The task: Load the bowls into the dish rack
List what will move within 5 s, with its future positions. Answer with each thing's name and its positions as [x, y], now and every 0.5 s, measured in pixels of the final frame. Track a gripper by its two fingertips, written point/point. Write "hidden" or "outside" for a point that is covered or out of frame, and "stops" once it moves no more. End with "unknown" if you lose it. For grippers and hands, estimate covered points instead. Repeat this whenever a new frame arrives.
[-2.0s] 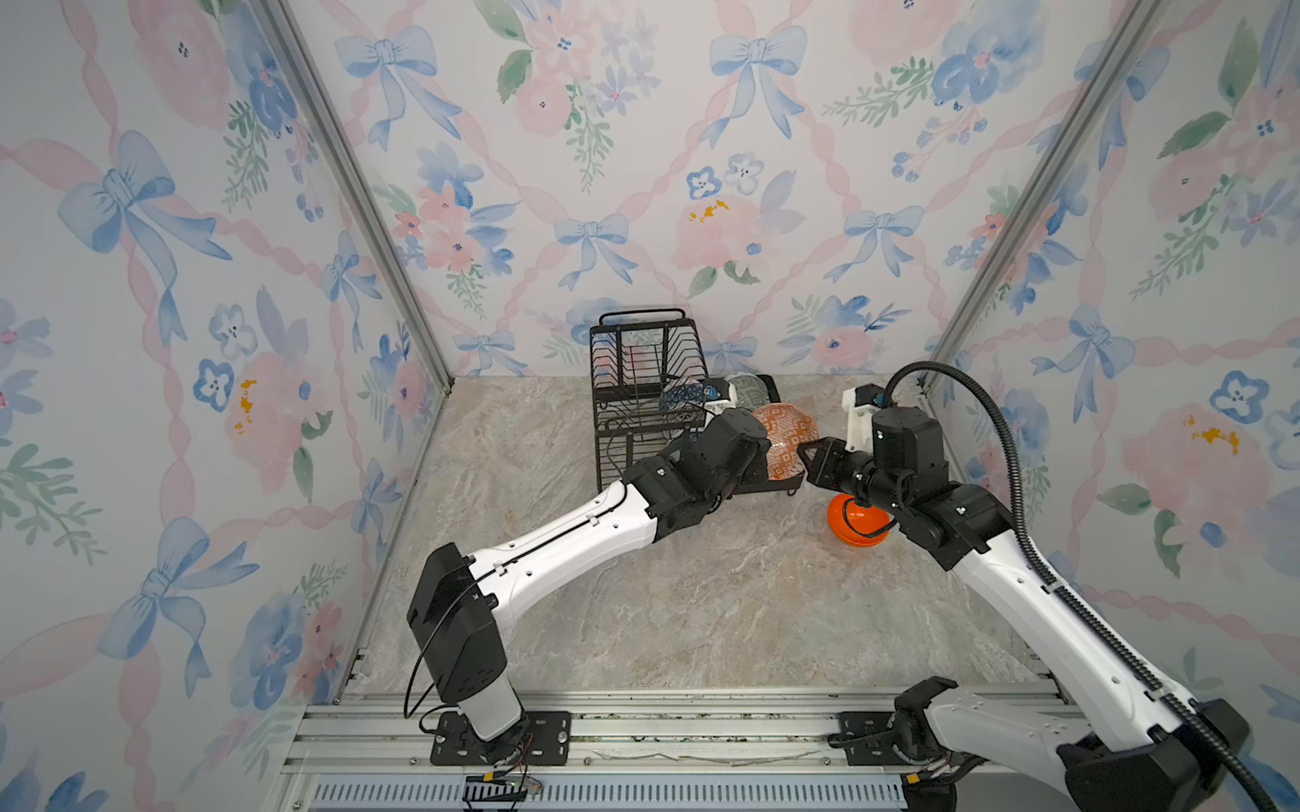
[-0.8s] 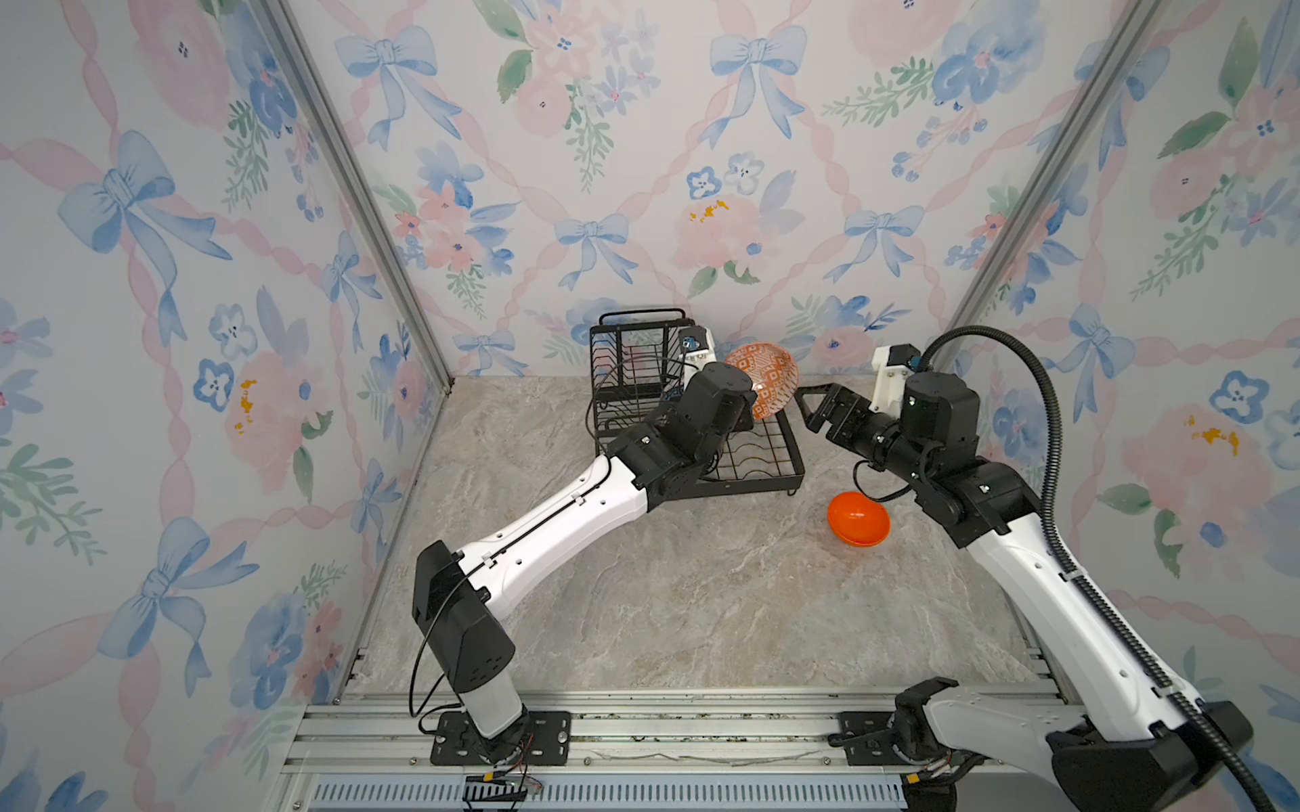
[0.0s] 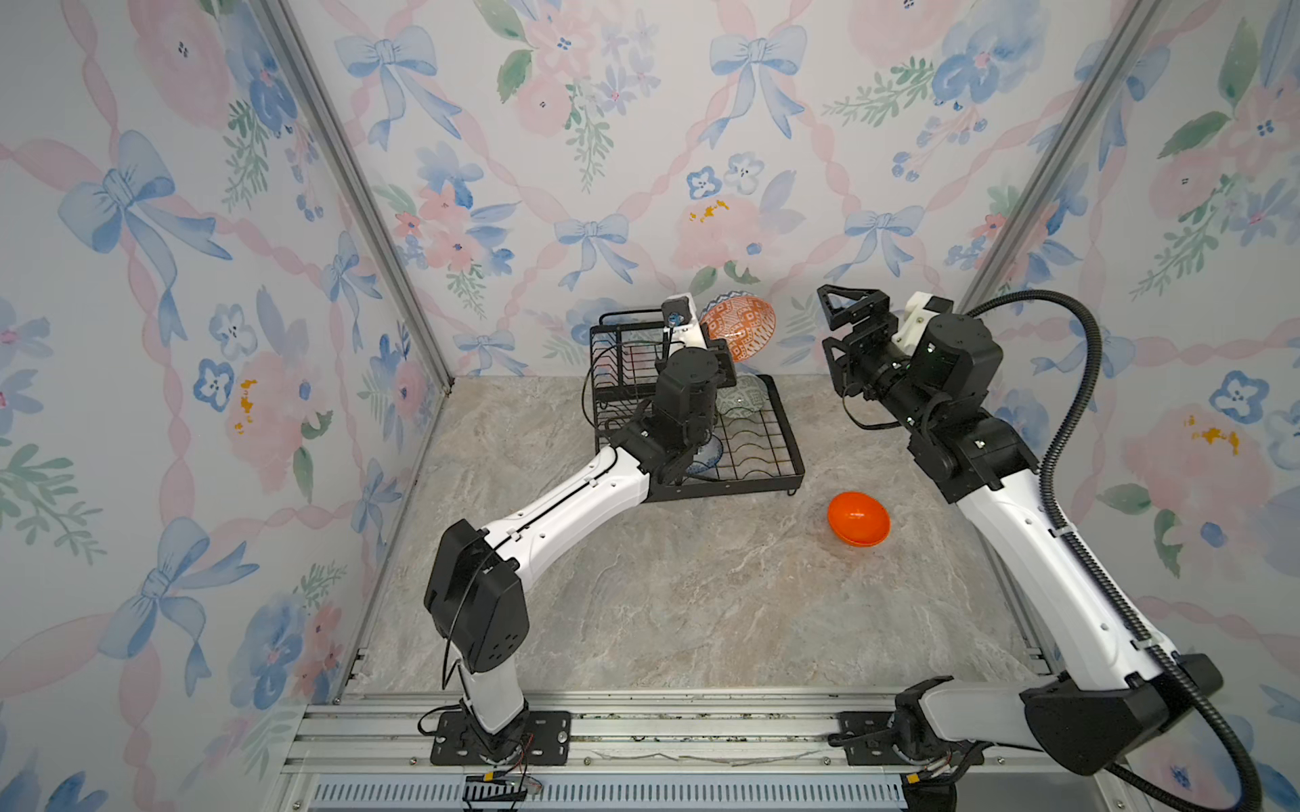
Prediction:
red and blue patterned bowl: [737, 327] [745, 327] [741, 347] [725, 347] [719, 347] [717, 347] [720, 345] [737, 350] [764, 356] [789, 373] [774, 400]
robot's left gripper: [700, 326]/[702, 326] [709, 325]/[711, 324] [716, 343]/[717, 343] [699, 346]/[700, 346] [692, 351]/[693, 350] [691, 352]/[693, 351] [684, 357]/[696, 355] [650, 372]/[702, 363] [670, 376]/[729, 371] [690, 382]/[748, 389] [714, 388]/[769, 405]
robot's right gripper: [821, 289]/[825, 338] [777, 279]/[766, 332] [760, 290]/[752, 317] [739, 307]/[737, 312] [732, 311]/[730, 315] [731, 312]/[729, 316] [734, 310]/[733, 313] [751, 316]/[751, 319] [775, 328]/[774, 331] [799, 345]/[799, 347] [771, 381]/[771, 383]

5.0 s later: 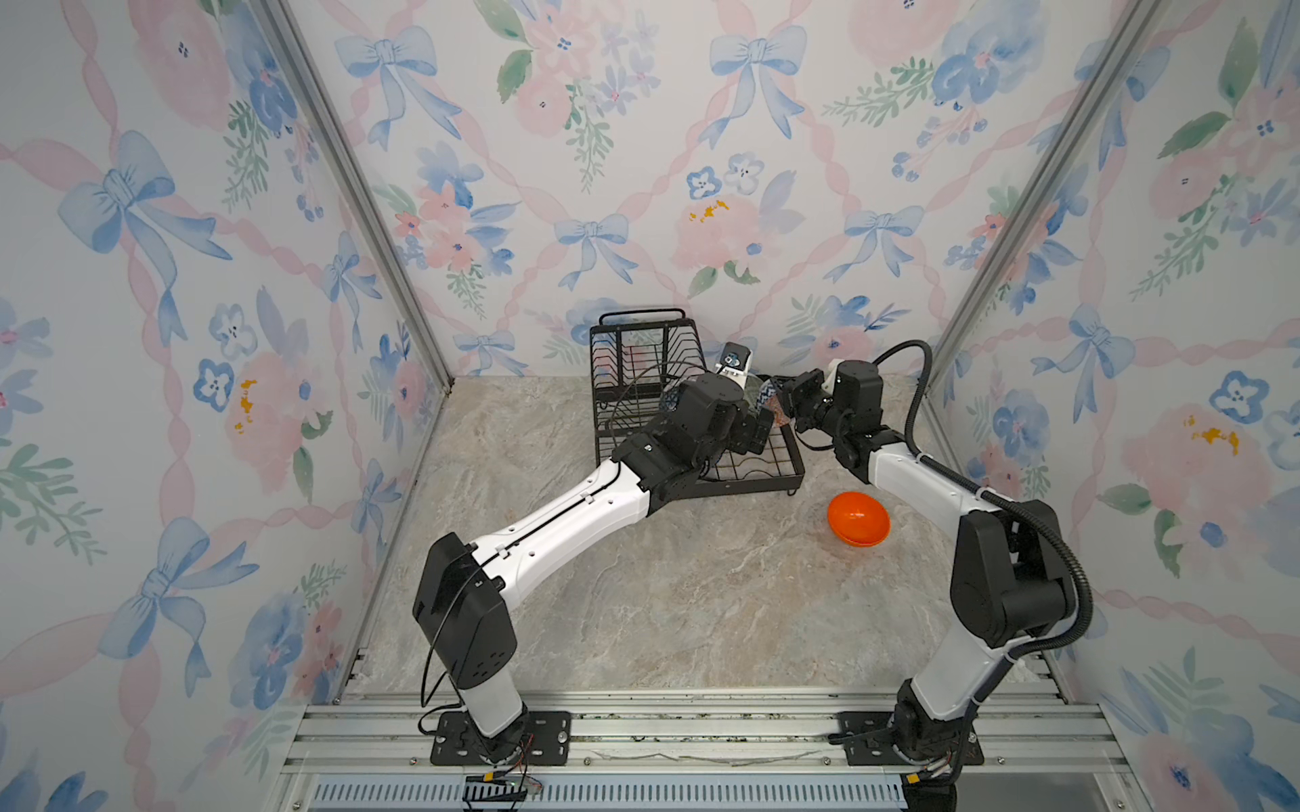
robot's right gripper: [773, 378]/[774, 380] [751, 398]/[752, 401] [738, 389]/[738, 391] [736, 388]/[736, 390] [733, 386]/[734, 388] [733, 387]/[733, 389] [735, 391]/[735, 393] [736, 397]/[737, 399] [739, 402]/[739, 404] stops

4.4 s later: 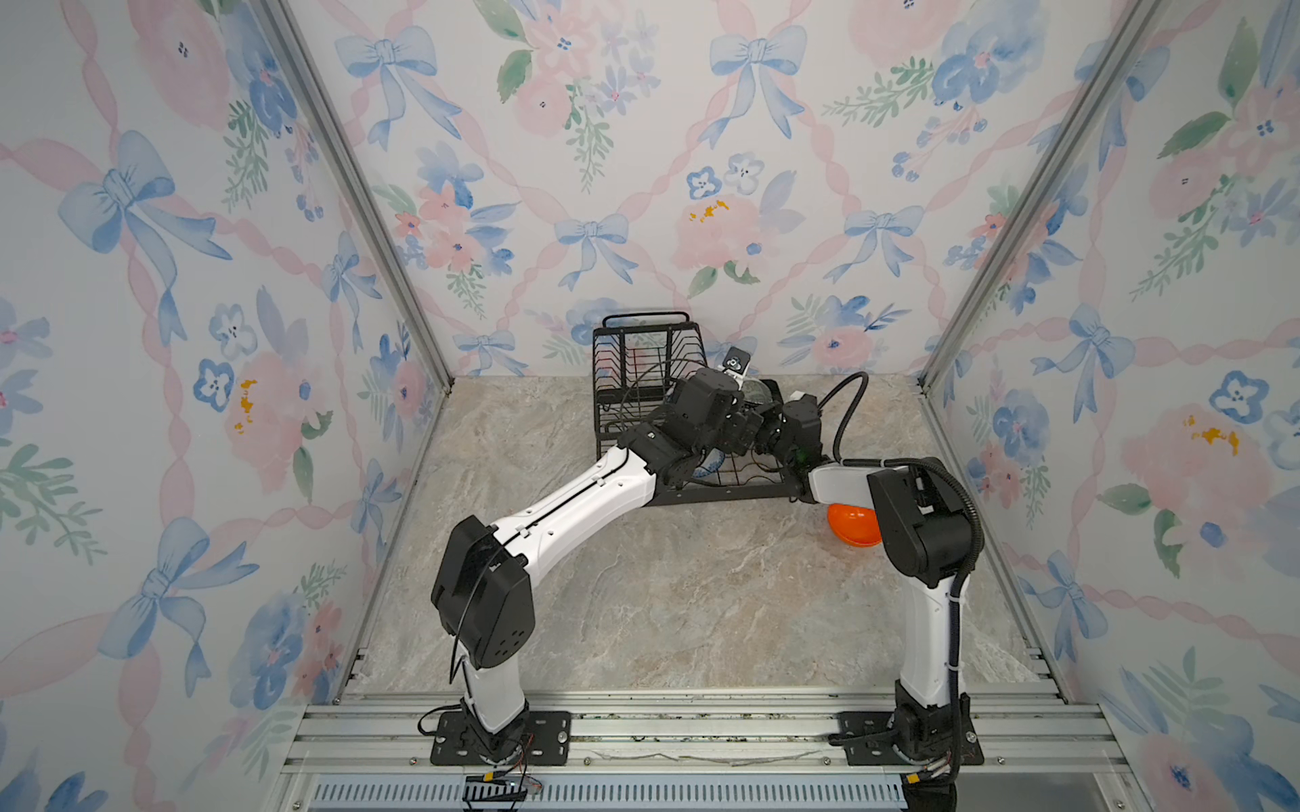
robot's left gripper: [701, 389]/[752, 411] [695, 393]/[746, 415] [693, 398]/[744, 420] [687, 401]/[739, 424] [684, 404]/[736, 427] [684, 404]/[736, 427] [684, 404]/[736, 427] [684, 405]/[735, 428] [680, 407]/[732, 430] stops
robot's right gripper: [740, 404]/[740, 406] [742, 405]/[742, 408] [744, 408]/[745, 412] [744, 408]/[744, 415] [743, 409]/[744, 417] [742, 409]/[743, 422] [739, 409]/[742, 427] [740, 409]/[744, 429] stops

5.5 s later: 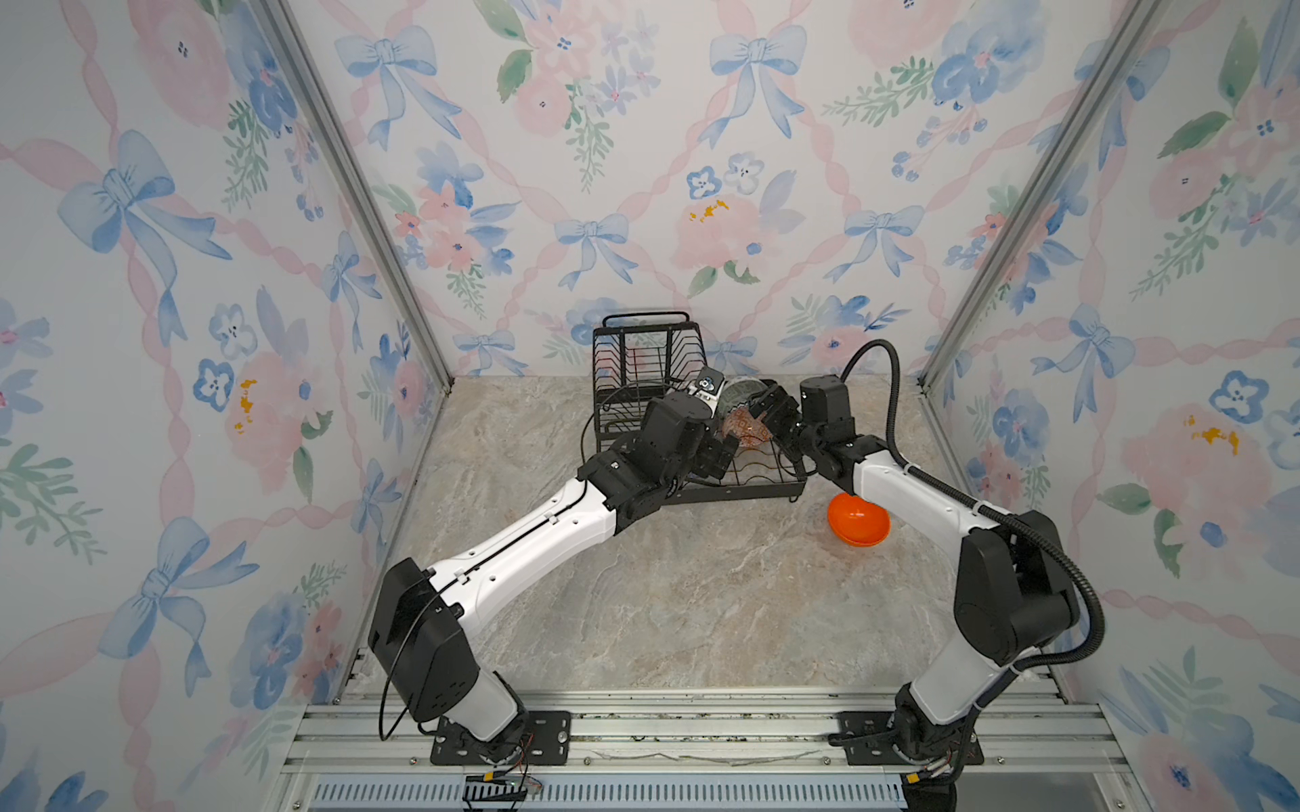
plain orange bowl: [857, 520] [857, 520] [857, 520] [857, 520] [857, 520] [863, 510] [871, 495] [879, 481] [867, 430] [848, 401] [836, 402]
robot's left gripper: [677, 409]/[730, 432] [734, 418]/[785, 447] [780, 457]/[828, 489] [799, 487]/[850, 516] [798, 494]/[849, 521] [794, 495]/[846, 520] [772, 493]/[825, 513] [766, 441]/[821, 456] [752, 404]/[810, 413] [762, 403]/[817, 406] [781, 413]/[815, 413]
robot's right gripper: [751, 397]/[777, 430] [847, 425]/[885, 461] [870, 502]/[908, 541] [861, 517]/[893, 551] [871, 531]/[887, 548] [878, 533]/[881, 536] [883, 533]/[885, 536] [900, 505]/[902, 508] [891, 437]/[894, 439] [871, 408]/[875, 409] [856, 408]/[860, 410]

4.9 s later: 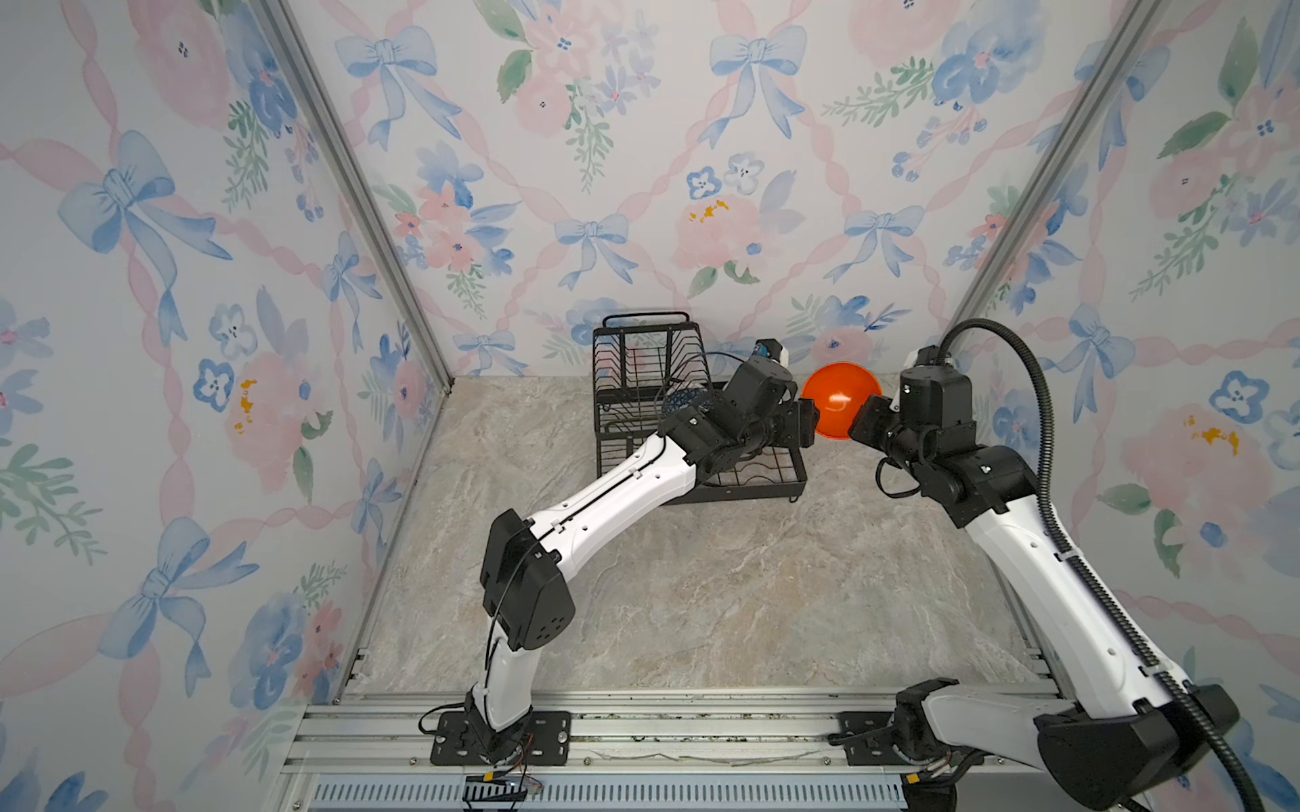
plain orange bowl: [839, 400] [827, 407] [815, 414] [806, 414] [792, 404] [763, 361] [737, 324] [728, 310] [745, 333] [746, 341] [745, 347]
robot's left gripper: [778, 412]/[818, 412] [785, 410]/[805, 410] [786, 409]/[789, 409] [779, 409]/[782, 409] [762, 399]/[765, 398] [717, 361]/[720, 361] [704, 318]/[707, 317] [693, 300]/[696, 300] [712, 323]/[715, 323] [717, 333]/[720, 333] [713, 337]/[716, 337]
robot's right gripper: [865, 407]/[868, 408] [845, 412]/[848, 413] [835, 421]/[839, 422] [824, 420]/[835, 425] [816, 415]/[843, 425] [828, 392]/[873, 419] [830, 309]/[854, 353] [794, 274]/[796, 328] [764, 273]/[757, 325] [752, 276]/[747, 313] [751, 304]/[749, 318]

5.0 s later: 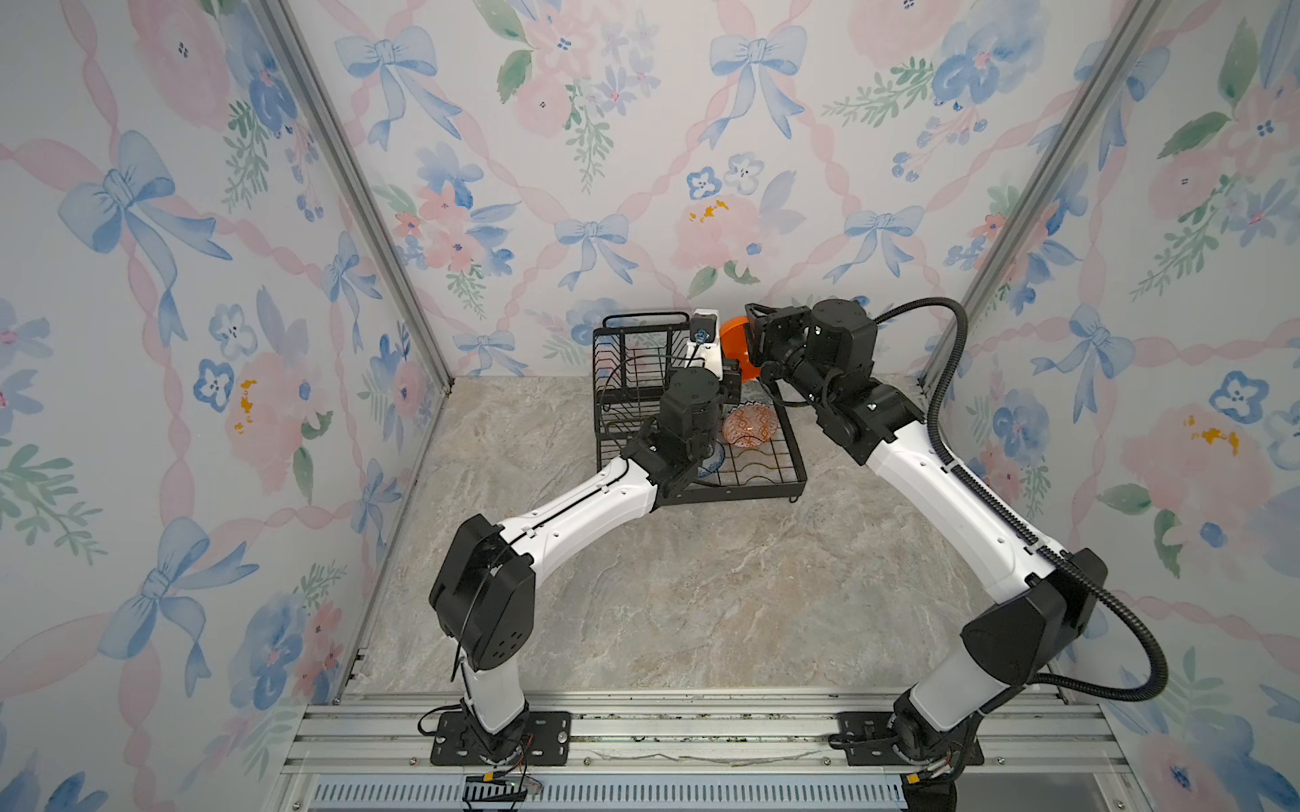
plain orange bowl: [745, 347] [760, 341] [770, 347] [762, 349] [749, 349] [741, 348] [764, 356] [794, 372] [784, 397] [770, 420] [754, 442]
robot's left gripper: [713, 337]/[716, 337] [727, 336]/[730, 336] [742, 343]/[745, 343] [736, 346]/[739, 346] [721, 347]/[736, 349] [692, 338]/[715, 340] [661, 357]/[718, 357] [678, 370]/[735, 379] [692, 379]/[745, 396] [706, 392]/[755, 416] [701, 403]/[750, 429]
robot's right gripper: [751, 304]/[749, 318] [766, 309]/[765, 315] [779, 317]/[777, 322] [770, 319]/[769, 323] [746, 325]/[746, 328] [744, 323]/[744, 326] [781, 317]/[780, 320] [801, 353]/[801, 356] [789, 370]/[790, 373] [769, 398]/[769, 400] [747, 423]/[748, 425]

